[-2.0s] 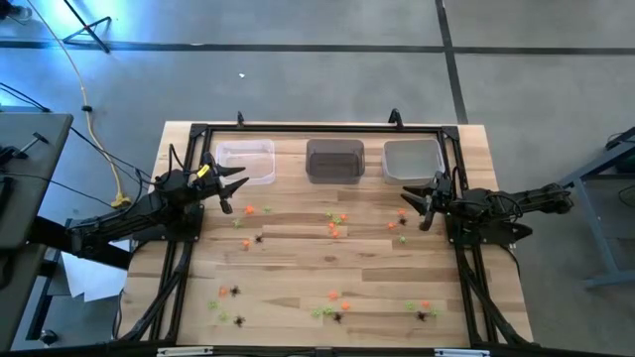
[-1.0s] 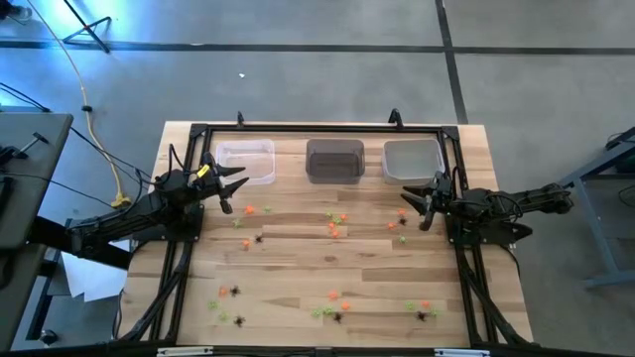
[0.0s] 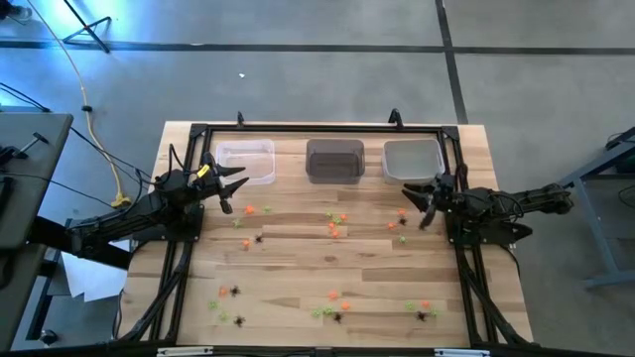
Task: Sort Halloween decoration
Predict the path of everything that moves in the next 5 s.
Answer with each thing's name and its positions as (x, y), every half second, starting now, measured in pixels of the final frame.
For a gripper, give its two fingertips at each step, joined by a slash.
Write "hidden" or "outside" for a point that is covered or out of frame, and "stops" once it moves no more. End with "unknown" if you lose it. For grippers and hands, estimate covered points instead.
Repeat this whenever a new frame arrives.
robot's right gripper: (402, 191)/(403, 186) (410, 189)/(413, 184) (425, 209)/(430, 204) (421, 224)/(426, 220) (422, 225)/(427, 221) (420, 230)/(425, 224) (418, 227)/(422, 222) (419, 226)/(420, 224) (416, 225)/(416, 225) (414, 221)/(414, 221) (409, 195)/(409, 195)

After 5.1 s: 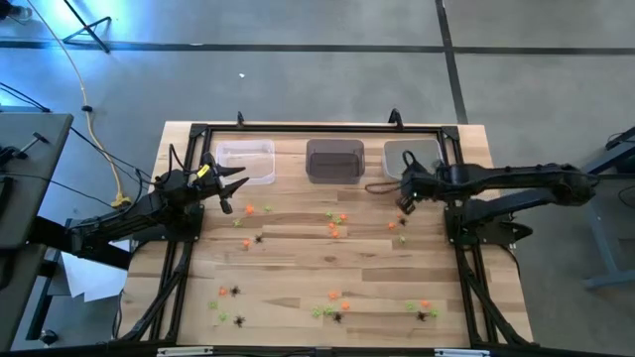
robot's right gripper: (409, 184)/(409, 184) (419, 152)/(419, 152) (419, 151)/(419, 151) (416, 151)/(416, 151) (412, 154)/(412, 154) (401, 157)/(404, 155) (400, 164)/(407, 160) (402, 196)/(408, 191) (403, 219)/(410, 215) (399, 224)/(405, 220) (398, 224)/(404, 220)

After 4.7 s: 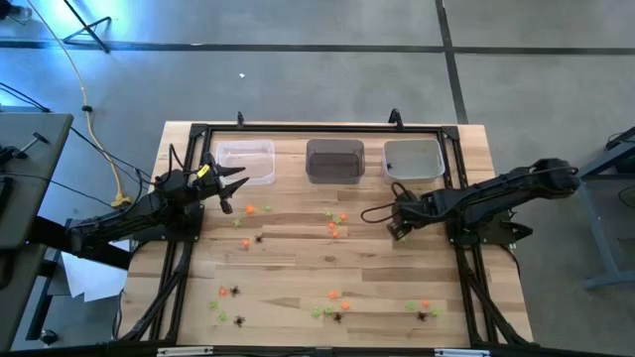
robot's right gripper: (398, 224)/(404, 220) (400, 223)/(403, 221) (401, 224)/(402, 223) (408, 213)/(408, 212) (414, 192)/(415, 191) (417, 152)/(418, 151) (419, 150)/(420, 150) (411, 166)/(412, 166) (407, 168)/(410, 166) (404, 169)/(411, 165) (416, 160)/(423, 156)

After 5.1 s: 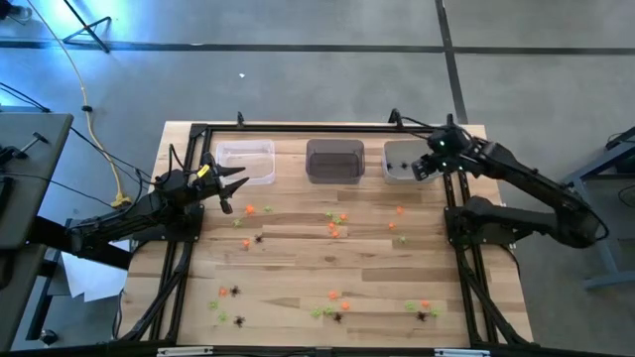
robot's right gripper: (419, 162)/(426, 159) (414, 192)/(421, 188) (411, 253)/(419, 249) (428, 295)/(437, 291) (421, 320)/(430, 315) (418, 320)/(426, 314) (416, 322)/(424, 316) (417, 320)/(425, 314) (419, 317)/(421, 316) (423, 313)/(423, 312) (424, 314)/(424, 314)

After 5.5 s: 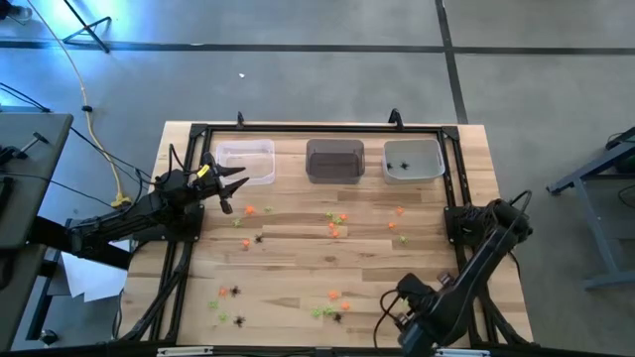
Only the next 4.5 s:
robot's right gripper: (421, 297)/(422, 297) (418, 235)/(418, 235) (427, 175)/(427, 174) (420, 145)/(421, 145) (407, 154)/(407, 154) (400, 163)/(400, 163) (397, 167)/(400, 166) (403, 160)/(407, 158) (402, 172)/(405, 170) (397, 184)/(400, 180)

